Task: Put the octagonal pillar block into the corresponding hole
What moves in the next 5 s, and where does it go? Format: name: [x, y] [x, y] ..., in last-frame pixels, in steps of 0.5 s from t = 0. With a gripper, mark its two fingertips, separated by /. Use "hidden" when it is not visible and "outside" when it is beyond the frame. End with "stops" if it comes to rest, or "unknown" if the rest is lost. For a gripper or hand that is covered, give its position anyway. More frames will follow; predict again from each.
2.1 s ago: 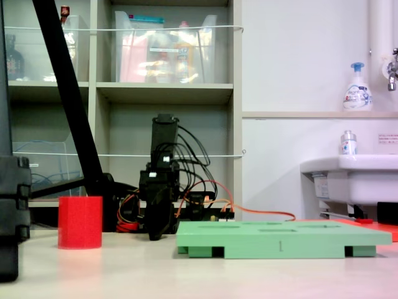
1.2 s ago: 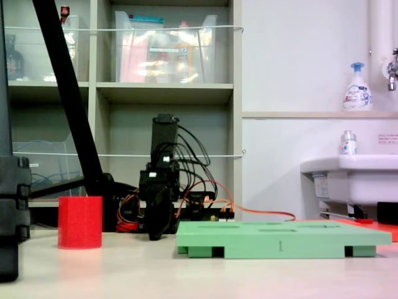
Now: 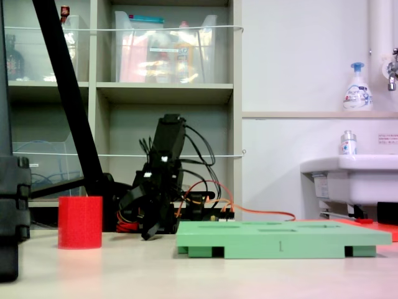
red octagonal pillar block: [80, 222] [80, 222] [80, 222] [80, 222] [80, 222] [80, 222] [80, 222] [80, 222] [83, 221] [90, 219] [113, 201]
black robot gripper: [124, 218]/[146, 239] [119, 182]/[148, 191] [107, 152]/[146, 157] [84, 149]/[136, 161] [62, 176]/[126, 190] [52, 177]/[120, 196] [47, 189]/[117, 205] [30, 197]/[114, 219] [57, 207]/[111, 216] [67, 204]/[119, 214] [94, 187]/[143, 194]

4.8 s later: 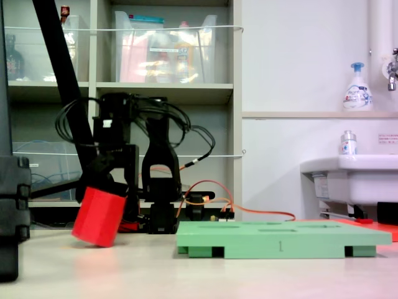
red octagonal pillar block: [99, 217] [134, 178] [213, 184] [260, 192] [264, 197] [264, 199] [264, 205] [264, 213] [262, 219] stops
black robot gripper: [80, 201]/[129, 209] [116, 165]/[163, 173] [192, 175]/[237, 176] [238, 184]/[283, 183] [241, 189]/[286, 188] [241, 191]/[287, 190] [241, 197]/[287, 197] [242, 204]/[288, 205] [226, 191]/[289, 204] [185, 127]/[223, 139] [149, 79]/[155, 86]

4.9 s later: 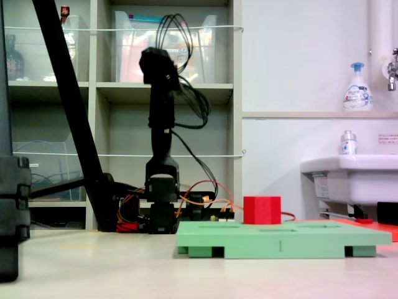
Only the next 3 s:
black robot gripper: [149, 67]/[155, 75] [150, 124]/[155, 130] [151, 181]/[154, 185] [152, 237]/[153, 240] stops

